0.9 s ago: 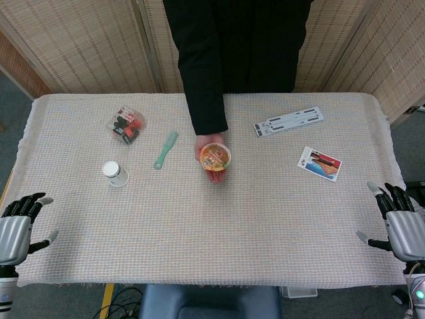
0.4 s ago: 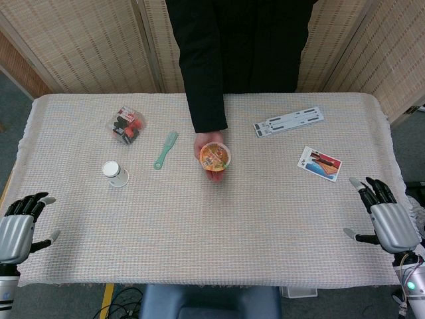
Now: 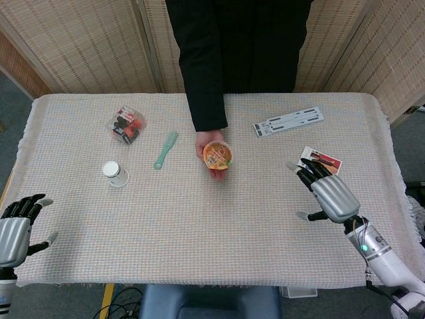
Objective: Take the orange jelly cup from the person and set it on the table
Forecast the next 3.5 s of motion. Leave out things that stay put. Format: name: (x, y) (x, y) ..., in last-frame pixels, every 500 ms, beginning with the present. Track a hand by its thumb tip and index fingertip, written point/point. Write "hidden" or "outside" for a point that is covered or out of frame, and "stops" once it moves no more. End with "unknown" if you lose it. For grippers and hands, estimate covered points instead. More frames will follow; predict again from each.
orange jelly cup: (217, 155) (218, 154) (217, 154) (221, 154) (268, 166) (279, 174) (285, 178) (286, 178)
left robot hand: (57, 233)/(53, 201) (50, 236)/(44, 206) (45, 240)/(39, 212) (43, 243)/(37, 215) (44, 243)/(37, 215) (46, 243)/(40, 215) (49, 241)/(44, 213) (57, 236)/(53, 208)
right robot hand: (297, 213)/(287, 163) (236, 188)/(218, 144) (212, 175)/(197, 136) (216, 166)/(205, 144) (263, 181)/(253, 158) (272, 186)/(265, 164) (291, 187)/(284, 153) (336, 200)/(339, 158)

